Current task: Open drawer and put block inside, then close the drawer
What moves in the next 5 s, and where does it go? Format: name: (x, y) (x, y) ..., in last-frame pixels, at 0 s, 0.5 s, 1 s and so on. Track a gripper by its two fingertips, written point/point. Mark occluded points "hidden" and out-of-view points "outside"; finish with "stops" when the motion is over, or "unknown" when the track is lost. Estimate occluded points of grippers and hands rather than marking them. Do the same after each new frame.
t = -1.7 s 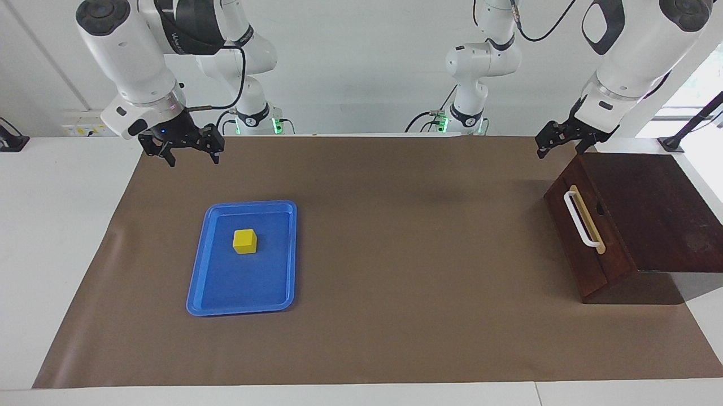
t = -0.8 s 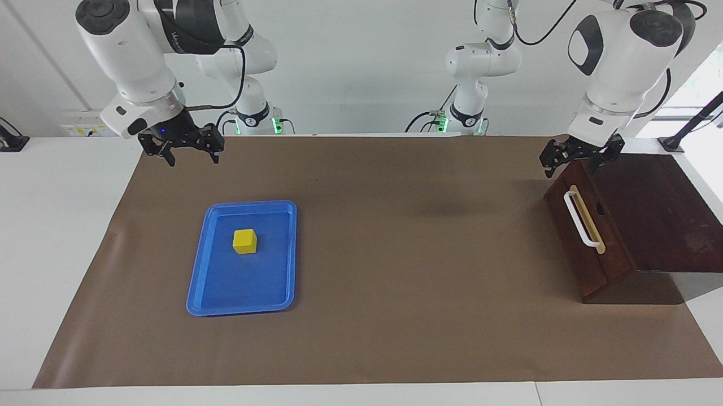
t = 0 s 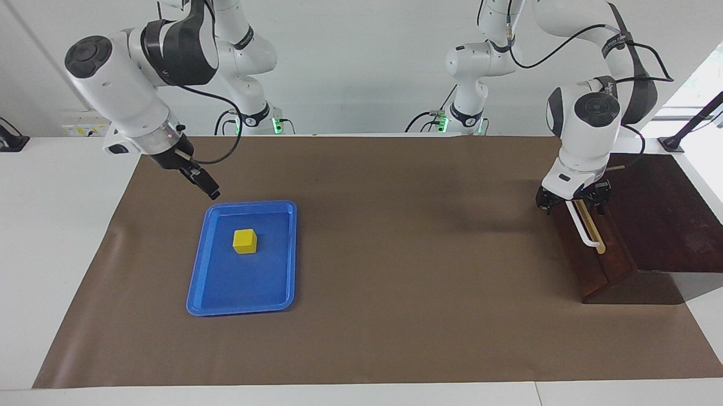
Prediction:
wooden drawer with white handle: (626, 222) (626, 222) (625, 222) (604, 223) (578, 224) (572, 224) stops
robot's left gripper: (550, 211)/(588, 208) (546, 220)/(584, 217) (544, 226)/(581, 223) (525, 232)/(561, 229) (491, 233)/(525, 230) (489, 232)/(523, 228) (490, 220)/(525, 213) (503, 197)/(531, 181) (508, 198)/(519, 172) (512, 200)/(509, 170) (511, 202)/(503, 172)
robot's right gripper: (192, 177)/(216, 195) (220, 198)/(216, 229) (228, 208)/(219, 239) (230, 217)/(223, 246) (233, 221)/(226, 248) (237, 226)/(231, 253) (241, 232)/(234, 258) (245, 233)/(238, 259) (246, 234)/(240, 257) (248, 239)/(245, 254) (251, 239)/(248, 255)

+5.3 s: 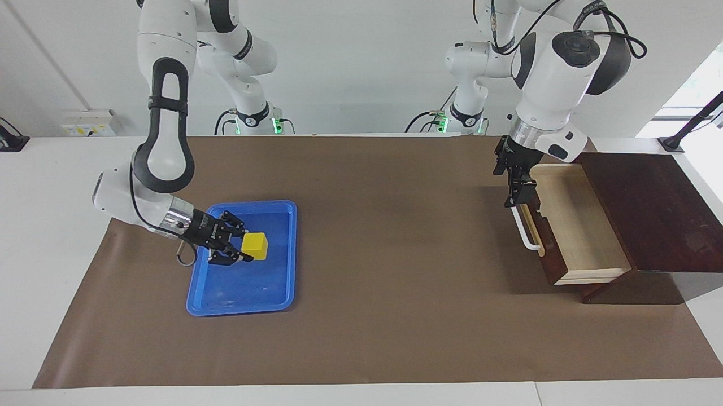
yellow block: (254, 246) (338, 240) (381, 227) (389, 228) (389, 226) (389, 226) (389, 226) (388, 226) (393, 226) (413, 221) (496, 204)
robot's left gripper: (509, 205)/(498, 176) (494, 208)/(482, 179) (446, 225)/(436, 196) (411, 234)/(404, 205) (399, 242)/(393, 213) (394, 239)/(391, 219) (394, 239)/(391, 219) (394, 239)/(391, 219) (396, 238)/(393, 221) (412, 235)/(407, 217) (492, 216)/(484, 196)
robot's right gripper: (258, 242)/(255, 259) (337, 235)/(336, 254) (378, 222)/(379, 240) (386, 222)/(386, 240) (386, 222)/(387, 240) (387, 222)/(388, 240) (387, 222)/(388, 240) (387, 222)/(388, 240) (379, 222)/(379, 246) (374, 224)/(373, 248) (325, 224)/(321, 255)

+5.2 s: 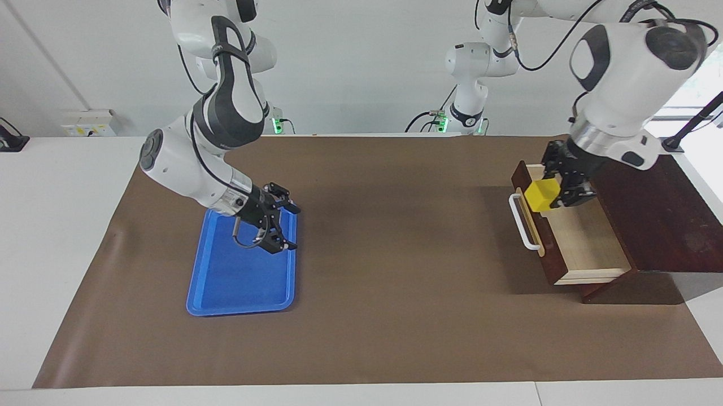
yellow block: (542, 195) (556, 202) (567, 208) (567, 208) (561, 209) (563, 209) (564, 209) (565, 210) hidden hidden hidden
wooden drawer with white handle: (572, 224) (572, 224) (572, 224) (572, 224) (572, 224) (572, 224) (572, 224) (579, 224) (610, 223) (626, 222) (626, 222)
robot's left gripper: (553, 205)/(542, 186) (590, 212)/(580, 194) (578, 218)/(569, 202) (576, 217)/(567, 201) (572, 218)/(563, 199) (573, 216)/(558, 187) (530, 225)/(519, 196) (546, 225)/(534, 197) (590, 223)/(575, 196) (601, 221)/(588, 194) (588, 196)/(593, 170)
robot's right gripper: (298, 214)/(295, 246) (241, 175)/(254, 200) (198, 148)/(230, 160) (191, 158)/(231, 157) (175, 162)/(215, 159) (174, 163)/(214, 160) (162, 165)/(202, 163) (165, 164)/(205, 162) (156, 162)/(197, 162) stops

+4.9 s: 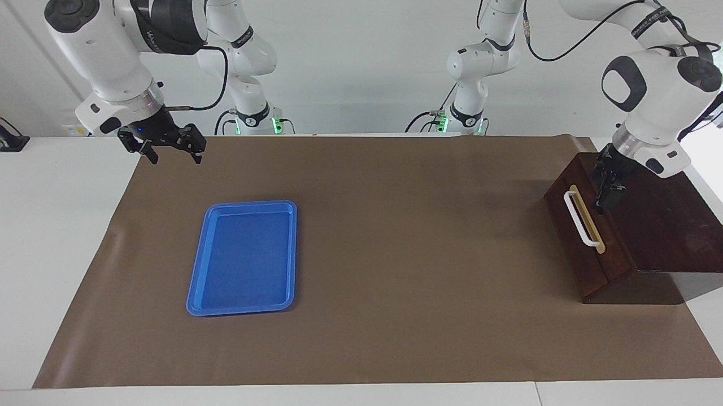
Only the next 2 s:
robot's left gripper: (596, 208)/(593, 180) (541, 169)/(565, 151) (536, 163)/(568, 154) (532, 161)/(567, 156) (531, 160)/(567, 156)

